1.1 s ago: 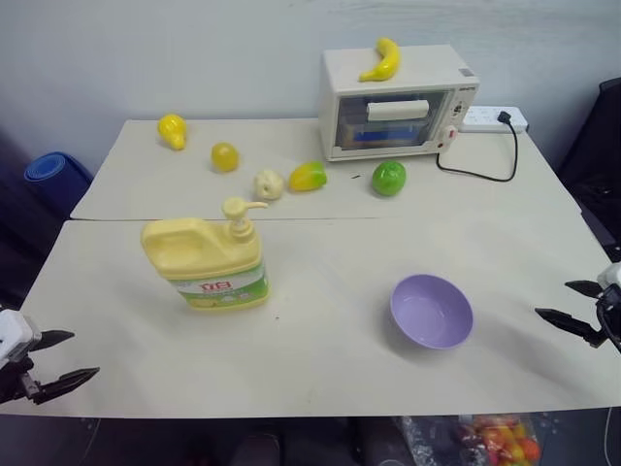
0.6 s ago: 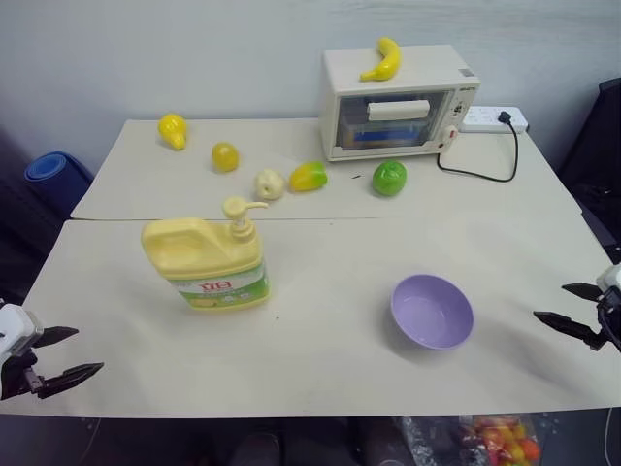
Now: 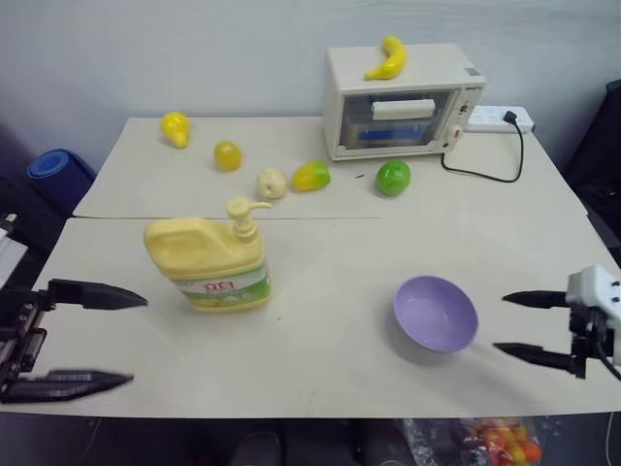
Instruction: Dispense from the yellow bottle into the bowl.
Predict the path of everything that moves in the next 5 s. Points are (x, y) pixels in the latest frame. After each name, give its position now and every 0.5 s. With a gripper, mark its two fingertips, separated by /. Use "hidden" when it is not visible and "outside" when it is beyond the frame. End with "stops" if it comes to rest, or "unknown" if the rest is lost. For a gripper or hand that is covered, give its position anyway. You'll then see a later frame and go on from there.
purple bowl: (433, 312) (433, 312) (433, 312) (432, 310) (427, 309) (406, 292) (370, 263) (334, 235) (299, 216) (290, 211) (280, 205)
left gripper: (148, 303)/(134, 378) (217, 336)/(188, 420) (234, 287)/(217, 360) (233, 283)/(218, 354) (232, 277)/(218, 348) (221, 246)/(211, 315) (202, 196)/(199, 262) (183, 146)/(188, 210) (200, 154)/(203, 192) (222, 179)/(221, 183) (224, 194)/(222, 198)
right gripper: (502, 298)/(492, 345) (436, 317)/(424, 364) (426, 336)/(421, 354) (419, 337)/(417, 350) (412, 335)/(410, 351) (389, 315)/(386, 333) (359, 288)/(355, 303) (329, 262)/(324, 274) (297, 242)/(293, 255) (290, 236)/(286, 249) (281, 229)/(278, 245)

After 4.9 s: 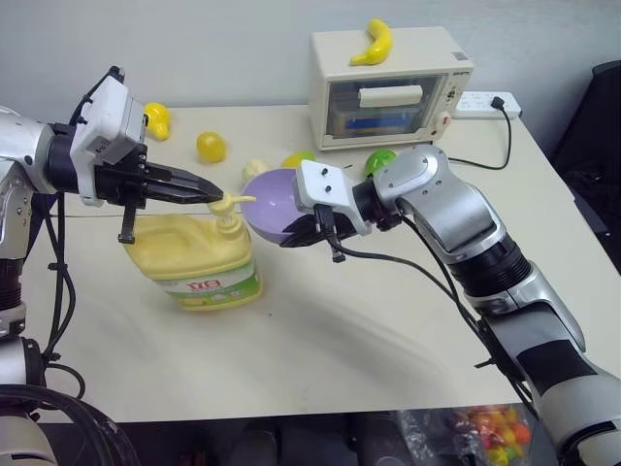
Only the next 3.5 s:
purple bowl: (281, 207) (276, 198) (273, 200) (277, 204) (278, 204) (340, 224) (402, 245) (428, 253)
left gripper: (224, 194)/(222, 198) (224, 194)/(222, 198) (226, 199)/(224, 203) (228, 199)/(226, 204) (213, 139)/(211, 162) (177, 180)/(176, 224) (141, 222)/(142, 285) (130, 240)/(131, 310)
right gripper: (281, 230)/(278, 246) (280, 225)/(278, 241) (278, 228)/(276, 244) (280, 230)/(278, 246) (282, 231)/(279, 247) (334, 247)/(329, 262) (385, 263)/(378, 277) (406, 265)/(398, 285)

